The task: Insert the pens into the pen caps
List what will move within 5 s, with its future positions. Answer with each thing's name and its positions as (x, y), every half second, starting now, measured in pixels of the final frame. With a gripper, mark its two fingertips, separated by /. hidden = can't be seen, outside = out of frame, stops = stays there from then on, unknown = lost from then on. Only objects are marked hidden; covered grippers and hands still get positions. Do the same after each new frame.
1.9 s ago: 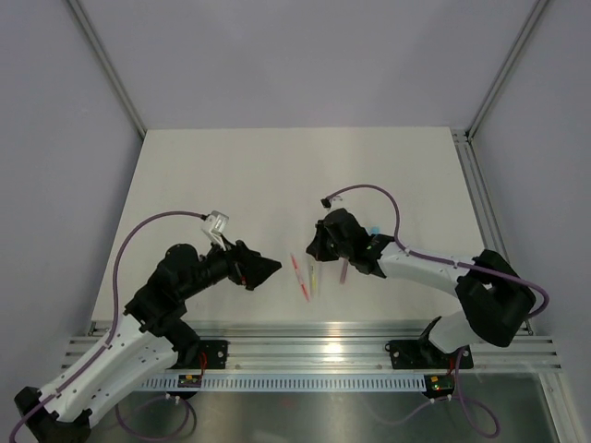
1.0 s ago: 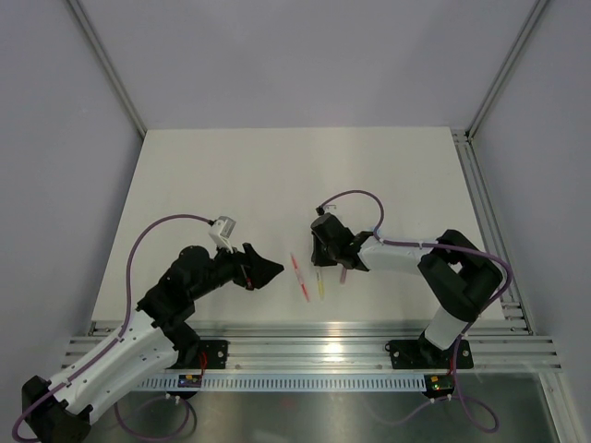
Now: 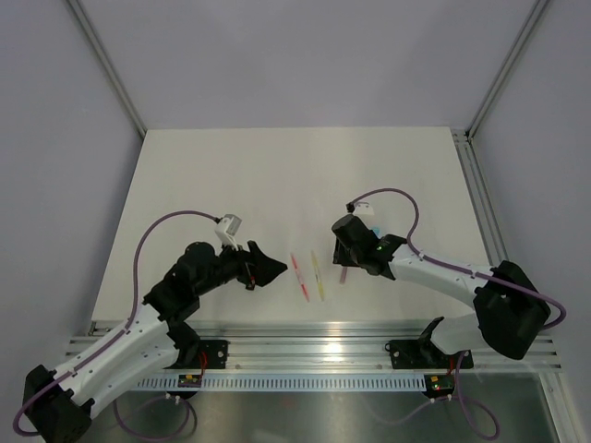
mauve pen with red tip: (345, 266) (345, 266) (346, 265) (348, 257) (350, 246) (346, 246) (342, 246) (331, 245) (313, 244) stops
robot's left gripper: (266, 260)/(286, 265) (276, 260)/(290, 265) (290, 268)/(302, 274) (307, 274)/(316, 280) (330, 264)/(339, 267) (342, 262)/(347, 264) (344, 264)/(344, 264) (331, 261)/(332, 261) (313, 260)/(314, 260) stops
robot's right gripper: (336, 254)/(346, 255) (342, 262)/(353, 263) (347, 262)/(348, 262) (351, 246)/(351, 246) (352, 243)/(352, 243) (346, 243)/(346, 243) (342, 243)/(342, 243) (336, 254)/(347, 254) (358, 262)/(361, 262) (365, 258)/(371, 260) (361, 252)/(368, 254)

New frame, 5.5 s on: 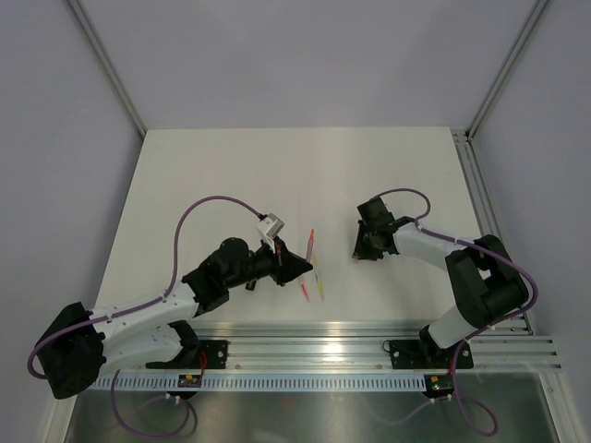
small translucent pen cap: (356, 258) (354, 258) (352, 257) (350, 256) (348, 256) (337, 240) (325, 225) (317, 220) (311, 220) (310, 223) (310, 226)
robot's right gripper: (355, 255)/(359, 256) (354, 253)/(361, 254) (349, 251)/(356, 252) (347, 251)/(356, 252) (349, 252)/(351, 252) (338, 222)/(339, 222) (327, 213)/(328, 213) (311, 218)/(313, 218) (313, 216)/(314, 216) (312, 219)/(314, 219) (309, 222)/(311, 222)

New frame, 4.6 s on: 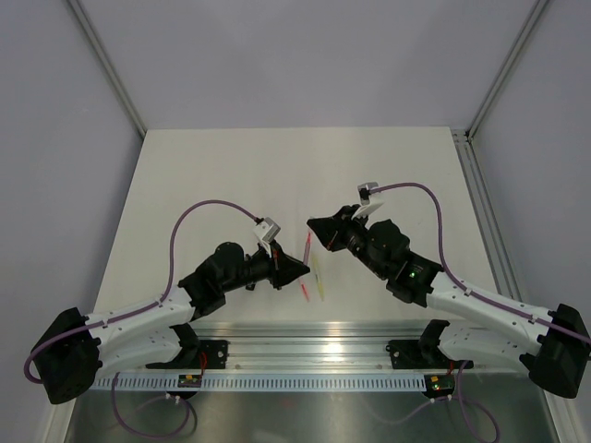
mauve pen with red tip: (307, 251) (307, 254) (307, 257) (308, 260) (314, 260) (321, 258) (322, 261) (321, 268) (325, 267) (316, 235) (306, 206)
small translucent pen cap: (310, 223) (310, 227) (310, 231) (313, 233) (318, 234) (325, 234) (326, 236) (325, 244) (330, 246) (315, 217) (300, 190)
robot's left gripper: (308, 266)/(309, 267) (308, 267)/(308, 268) (307, 271)/(307, 272) (309, 274)/(309, 275) (315, 275)/(315, 276) (323, 271)/(323, 272) (324, 272)/(325, 272) (322, 279)/(322, 279) (324, 279)/(324, 279) (320, 283)/(321, 283) (318, 211)/(318, 212)
robot's right gripper: (311, 220)/(313, 220) (309, 223)/(311, 223) (310, 228)/(312, 228) (313, 231)/(314, 230) (318, 231)/(320, 231) (325, 230)/(327, 230) (325, 234)/(327, 234) (324, 244)/(326, 243) (329, 245)/(331, 245) (317, 253)/(319, 253) (313, 307)/(313, 307)

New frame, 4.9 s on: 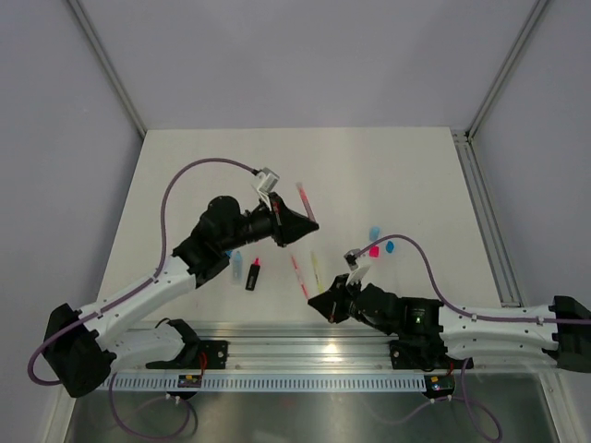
mauve pen with red tip: (307, 206) (299, 209) (298, 252) (300, 256) (301, 258) (304, 262) (308, 267) (305, 274) (303, 275) (301, 276) (299, 280)
small translucent pen cap: (301, 189) (289, 192) (294, 235) (296, 238) (298, 242) (303, 246) (313, 251) (310, 259) (306, 259) (302, 260) (301, 264)
robot's left gripper: (318, 224)/(318, 225) (312, 225)/(313, 226) (306, 269)/(307, 270) (308, 273)/(308, 274) (308, 274)/(309, 275) (308, 275)/(308, 276) (307, 279)/(308, 279) (302, 284)/(303, 285) (301, 286)/(301, 287) (301, 288)/(301, 288) (300, 291)/(300, 292)
robot's right gripper: (310, 299)/(310, 299) (318, 301)/(319, 301) (307, 233)/(319, 222) (291, 233)/(296, 225) (285, 237)/(293, 229) (289, 237)/(291, 235) (307, 242)/(308, 240) (304, 252)/(307, 251) (295, 251)/(298, 250) (296, 252)/(298, 252) (295, 257)/(298, 257)

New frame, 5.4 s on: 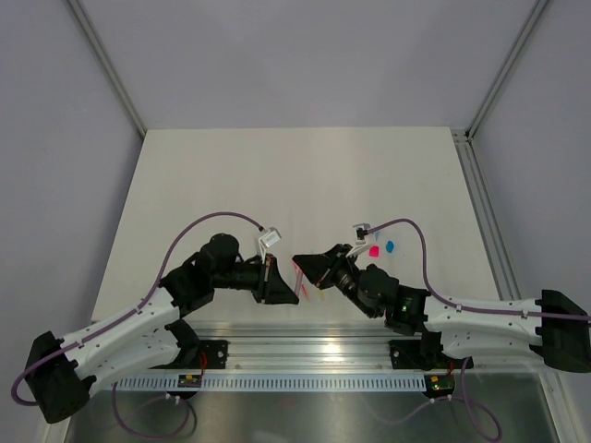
mauve pen with red tip: (298, 283) (301, 274) (306, 264) (319, 259) (337, 268) stops
small translucent pen cap: (300, 268) (303, 257) (307, 248) (318, 243) (336, 253) stops
robot's left gripper: (298, 294)/(299, 294) (301, 288)/(302, 289) (307, 276)/(308, 276) (309, 263)/(315, 268) (295, 261)/(302, 268) (291, 266)/(300, 272) (290, 268)/(300, 275) (283, 267)/(298, 275) (247, 263)/(275, 264) (225, 268)/(252, 262) (224, 268)/(239, 264)
robot's right gripper: (294, 261)/(297, 260) (297, 251)/(300, 251) (299, 236)/(302, 236) (311, 229)/(313, 229) (330, 245)/(333, 245) (329, 248)/(332, 248) (328, 245)/(337, 246) (328, 236)/(343, 237) (340, 235)/(359, 236) (348, 247)/(367, 247) (350, 255)/(366, 254)

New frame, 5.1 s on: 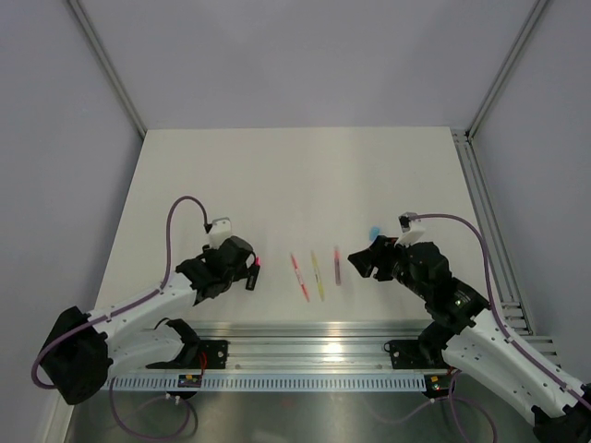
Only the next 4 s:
light blue highlighter: hidden hidden hidden hidden hidden (283, 246) (300, 249) (307, 252) (305, 254)
robot's left gripper: (224, 268)/(240, 265) (232, 267)/(247, 265) (234, 269)/(245, 267) (237, 268)/(242, 267) (250, 252)/(255, 252) (288, 253)/(293, 254) (305, 255)/(311, 257) (307, 254)/(312, 257) (301, 254)/(315, 265)
robot's right gripper: (350, 256)/(366, 256) (349, 259)/(365, 259) (347, 260)/(362, 260) (347, 259)/(361, 259) (341, 253)/(356, 253) (317, 245)/(332, 244) (302, 249)/(315, 247) (308, 244)/(309, 244) (302, 248)/(303, 247)

